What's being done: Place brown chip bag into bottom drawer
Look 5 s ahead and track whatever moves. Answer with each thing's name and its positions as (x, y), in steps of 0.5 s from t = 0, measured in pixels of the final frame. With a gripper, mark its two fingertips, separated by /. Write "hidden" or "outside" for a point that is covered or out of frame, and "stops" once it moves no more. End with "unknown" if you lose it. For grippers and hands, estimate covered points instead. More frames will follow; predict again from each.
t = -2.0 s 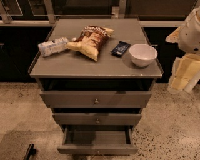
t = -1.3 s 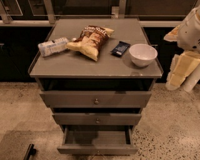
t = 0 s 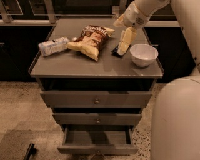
brown chip bag: (90, 42) (90, 42) (90, 41) (90, 41) (89, 41) (89, 41) (88, 41) (88, 41) (88, 41) (90, 39) (97, 32)
robot gripper: (114, 25)/(120, 53) (102, 17)/(106, 46) (97, 21)/(101, 48) (96, 29)/(101, 55) (95, 34)/(99, 57) (94, 36)/(97, 56) (93, 38)/(96, 55) (93, 37)/(95, 52) (93, 37)/(95, 49) (95, 33)/(97, 43) (102, 22)/(104, 31)

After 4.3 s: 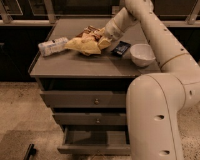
brown chip bag: (88, 41) (95, 35) (102, 28) (108, 25) (112, 26) (114, 27) (102, 29) (113, 48) (116, 55) (126, 78) (129, 95)
robot gripper: (93, 36)/(95, 47) (100, 26)/(102, 35) (107, 15)/(109, 23) (113, 8)/(115, 16) (116, 11)/(118, 18) (116, 11)/(118, 18) (108, 7)/(109, 16) (122, 31)/(123, 38) (127, 39)/(127, 46) (140, 66)/(140, 72) (142, 84)/(141, 91)

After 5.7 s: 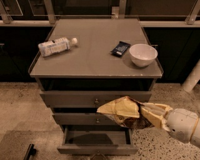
brown chip bag: (127, 113) (127, 118) (123, 123) (121, 129) (120, 132) (121, 133) (121, 135) (117, 136) (116, 137) (115, 136) (113, 134)
robot gripper: (137, 104)/(136, 109) (137, 110)/(136, 115) (132, 117)/(131, 122) (128, 122)/(126, 126) (126, 125)/(125, 129) (126, 128)/(125, 131) (126, 130)/(125, 133) (121, 131)/(120, 134) (120, 132)/(118, 135) (119, 130)/(118, 134) (116, 129)/(115, 132)

